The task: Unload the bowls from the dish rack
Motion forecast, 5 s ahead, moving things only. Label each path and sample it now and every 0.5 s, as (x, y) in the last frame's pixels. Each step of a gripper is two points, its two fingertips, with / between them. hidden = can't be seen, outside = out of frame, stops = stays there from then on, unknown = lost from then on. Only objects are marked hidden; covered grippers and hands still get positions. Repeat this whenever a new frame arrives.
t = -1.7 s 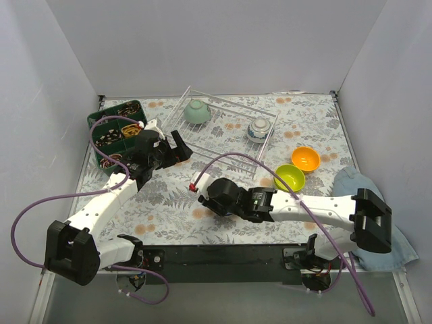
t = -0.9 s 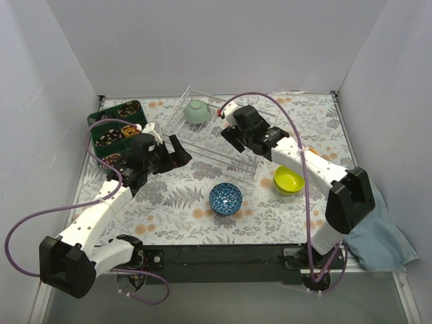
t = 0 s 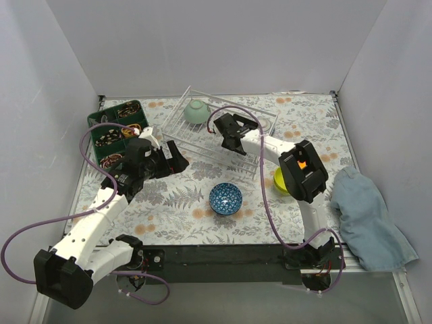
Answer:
blue and white floral bowl: (259, 130) (259, 130) (259, 130) (259, 130) hidden hidden (239, 131) (230, 135) (225, 139) (224, 143) (222, 146)
robot's left gripper: (168, 168)/(189, 162) (167, 169)/(188, 164) (166, 171)/(188, 166) (166, 171)/(187, 167) (167, 169)/(188, 164) (170, 161)/(191, 156) (183, 147)/(201, 140) (204, 143)/(219, 136) (214, 144)/(224, 138) (219, 150)/(223, 147) (221, 151)/(221, 151)
robot's right gripper: (250, 145)/(257, 126) (253, 140)/(260, 122) (253, 139)/(259, 124) (250, 138)/(256, 124) (237, 137)/(245, 122) (225, 133)/(239, 121) (230, 130)/(245, 127) (228, 132)/(239, 132) (229, 137)/(238, 138) (231, 141)/(237, 143) (234, 145)/(239, 147)

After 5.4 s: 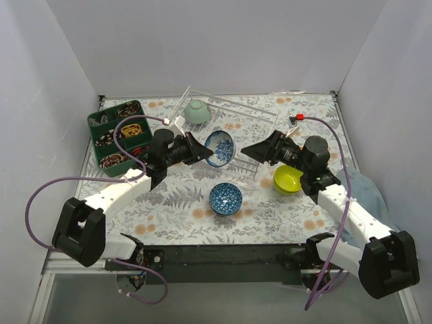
blue and white floral bowl: (220, 148) (221, 164) (229, 188) (228, 195) stops
robot's left gripper: (212, 153)/(214, 152) (210, 165)/(212, 165) (215, 188)/(217, 189) (215, 190)/(217, 191) (214, 190)/(216, 191) (210, 188)/(221, 192) (210, 171)/(227, 176) (198, 119)/(221, 126) (195, 103)/(214, 114) (194, 104)/(211, 117) (194, 105)/(211, 117)
robot's right gripper: (242, 149)/(249, 150) (249, 155)/(264, 154) (256, 158)/(275, 157) (258, 159)/(276, 158) (258, 161)/(276, 160) (258, 161)/(276, 160) (258, 161)/(277, 160) (258, 165)/(277, 160) (257, 170)/(273, 165) (257, 175)/(274, 169) (257, 175)/(274, 170)

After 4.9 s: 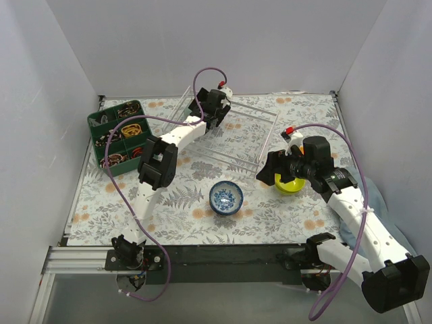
pale green bowl: hidden (194, 115) (193, 116) hidden hidden hidden hidden hidden hidden hidden (198, 131)
robot's left gripper: (194, 105)/(211, 117) (194, 108)/(210, 119) (188, 118)/(204, 129) (184, 123)/(201, 135) (183, 123)/(201, 135) (182, 125)/(200, 138) (180, 128)/(197, 141) (180, 128)/(196, 140) (183, 131)/(198, 143) (187, 130)/(203, 140) (185, 128)/(202, 135)

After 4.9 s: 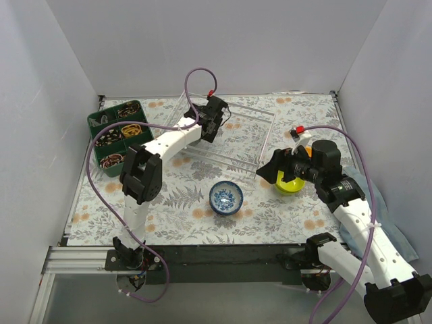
pale green bowl: (197, 132) (201, 127) (205, 122) (214, 126) (221, 127) (226, 132) (242, 149) (264, 191) (269, 203) (268, 205) (266, 208)
robot's left gripper: (186, 128)/(203, 136) (189, 121)/(208, 124) (198, 111)/(218, 108) (208, 120)/(225, 112) (215, 124)/(230, 113) (212, 123)/(227, 113) (171, 114)/(195, 110) (158, 132)/(183, 128) (156, 132)/(181, 127) (153, 134)/(179, 129) (152, 138)/(178, 133)
robot's right gripper: (257, 170)/(273, 165) (249, 163)/(262, 157) (237, 154)/(249, 148) (226, 137)/(236, 131) (221, 130)/(225, 127) (222, 130)/(222, 129) (238, 156)/(238, 156) (254, 204)/(254, 204) (261, 212)/(261, 212) (246, 218)/(262, 209) (224, 174)/(246, 164)

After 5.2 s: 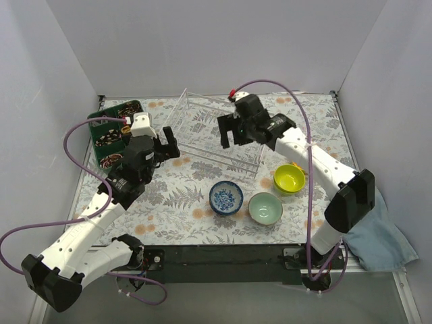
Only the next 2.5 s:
robot's left gripper: (148, 142)/(175, 138) (131, 163)/(157, 156) (124, 169)/(149, 160) (111, 188)/(133, 178) (113, 204)/(130, 195) (115, 210)/(131, 198)
robot's right gripper: (222, 143)/(244, 137) (303, 127)/(329, 132) (306, 163)/(334, 164) (311, 179)/(338, 179) (311, 187)/(338, 186) (308, 192)/(334, 190)

